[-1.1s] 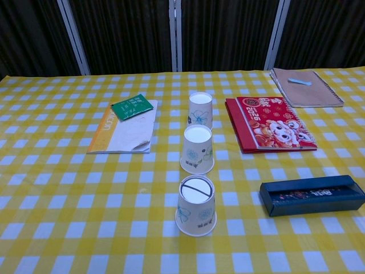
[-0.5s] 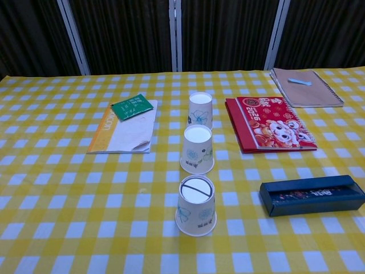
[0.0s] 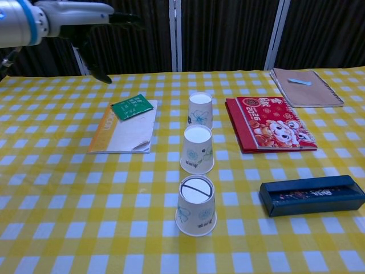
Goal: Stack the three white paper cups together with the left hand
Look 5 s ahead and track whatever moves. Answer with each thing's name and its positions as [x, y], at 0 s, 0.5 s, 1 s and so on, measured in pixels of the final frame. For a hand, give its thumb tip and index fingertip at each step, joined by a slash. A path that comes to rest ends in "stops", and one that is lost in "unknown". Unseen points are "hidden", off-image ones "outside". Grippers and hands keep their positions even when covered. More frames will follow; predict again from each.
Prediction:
white paper cup with blue flower: [200, 113] [200, 113] [200, 111] [199, 99] [189, 71] [165, 81] [176, 111] [191, 118] [195, 131] [197, 145] [197, 145]
silver robot hand with black fingers: [109, 82]/[143, 29] [175, 96]/[207, 58] [198, 116]/[220, 92] [200, 101]/[210, 83] [187, 73]/[200, 53] [157, 85]/[177, 63] [168, 116]/[189, 94] [185, 123]/[206, 103] [189, 123]/[227, 89] [172, 130]/[234, 79] [134, 165]/[200, 127]

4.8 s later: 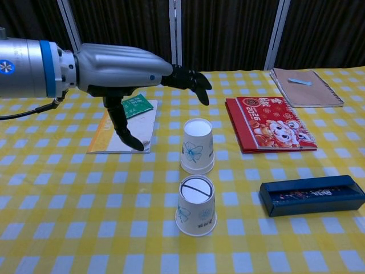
white paper cup with black-marked base: [196, 206] [196, 206] [194, 206] [191, 200] [198, 140] [196, 102] [196, 113] [197, 129] [200, 143] stops
silver robot hand with black fingers: [141, 149]/[206, 104] [123, 190]/[192, 160] [152, 202]/[206, 182] [170, 201]/[208, 187] [181, 143]/[211, 122] [181, 106]/[208, 81] [180, 118]/[207, 95] [183, 130]/[213, 106] [185, 128]/[231, 88] [131, 92]/[169, 28] outside

